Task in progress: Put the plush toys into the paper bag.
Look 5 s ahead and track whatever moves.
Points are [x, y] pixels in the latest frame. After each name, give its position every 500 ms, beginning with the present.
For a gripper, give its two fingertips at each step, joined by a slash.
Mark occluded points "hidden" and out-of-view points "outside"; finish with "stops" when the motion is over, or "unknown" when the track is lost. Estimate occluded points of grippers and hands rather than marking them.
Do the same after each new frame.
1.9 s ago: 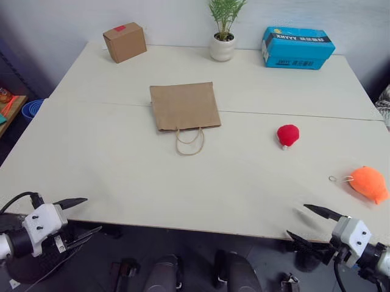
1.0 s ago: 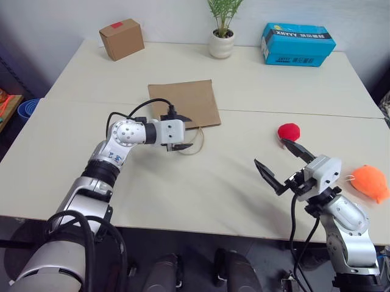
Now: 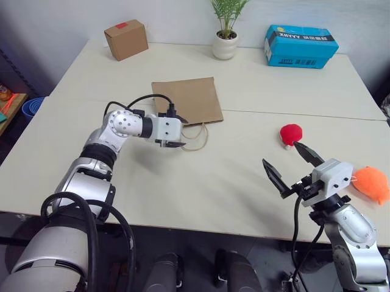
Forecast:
brown paper bag: [187, 103] [186, 106] [196, 133] [199, 145] [197, 144] [195, 143] [199, 146] [198, 148] [202, 146] [198, 145] [194, 147]
orange plush toy: [369, 183] [369, 183] [369, 183] [369, 183] [369, 183] [369, 183] [369, 183] [369, 183] [369, 184] [241, 157] [224, 156]
left gripper: [188, 122]/[186, 144] [194, 133]/[194, 135] [214, 109]/[214, 112] [217, 113]/[217, 116] [213, 101]/[213, 104] [209, 89]/[210, 92] [212, 102]/[213, 105] [213, 105]/[213, 109] [210, 104]/[211, 108] [210, 95]/[210, 98] [206, 98]/[206, 101]
right gripper: [293, 142]/[263, 159] [285, 148]/[257, 166] [229, 147]/[220, 155] [206, 140]/[201, 145] [209, 144]/[201, 154] [211, 148]/[200, 163] [325, 203]/[315, 231] [380, 186]/[352, 201] [369, 178]/[360, 182] [247, 149]/[244, 156] [269, 153]/[258, 164]

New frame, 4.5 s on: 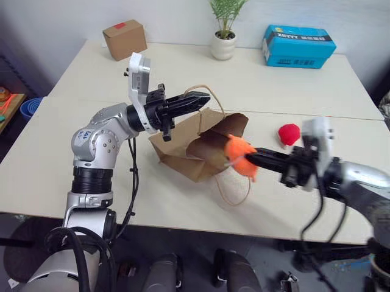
brown paper bag: [198, 145] [194, 147] [191, 149] [184, 150] [185, 150] [183, 149] [180, 147] [172, 150] [170, 146] [182, 139] [207, 138]
orange plush toy: [241, 157] [224, 156] [206, 156] [191, 156] [192, 155] [190, 154] [189, 154] [180, 157] [180, 154] [185, 150] [201, 150]
red plush toy: [288, 134] [288, 134] [288, 134] [288, 134] [285, 128] [252, 136] [207, 140] [195, 143] [192, 140] [200, 134] [216, 133]
left gripper: [210, 95]/[210, 98] [206, 98]/[206, 101] [202, 101]/[202, 104] [194, 108]/[194, 112] [187, 110]/[187, 113] [181, 112]/[181, 115] [183, 114]/[183, 117] [180, 114]/[180, 118] [179, 115]/[179, 118] [177, 102]/[178, 106] [188, 87]/[189, 92]
right gripper: [247, 149]/[244, 156] [269, 153]/[258, 164] [290, 158]/[272, 172] [321, 172]/[295, 184] [291, 131]/[280, 139] [251, 134]/[246, 142] [203, 138]/[199, 143] [201, 139]/[190, 154] [224, 155]/[213, 165] [232, 148]/[230, 151] [247, 133]/[245, 135]

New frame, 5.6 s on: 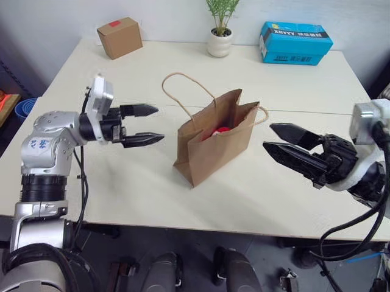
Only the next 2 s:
brown paper bag: [216, 138] [218, 138] [222, 139] [224, 148] [225, 164]
left gripper: [158, 109]/[165, 136] [169, 127]/[180, 152] [196, 131]/[210, 154] [202, 141]/[209, 151] [196, 150]/[199, 152]
right gripper: [269, 125]/[263, 144] [292, 152]/[277, 181] [292, 155]/[275, 185] [299, 159]/[280, 191] [315, 167]/[295, 199]

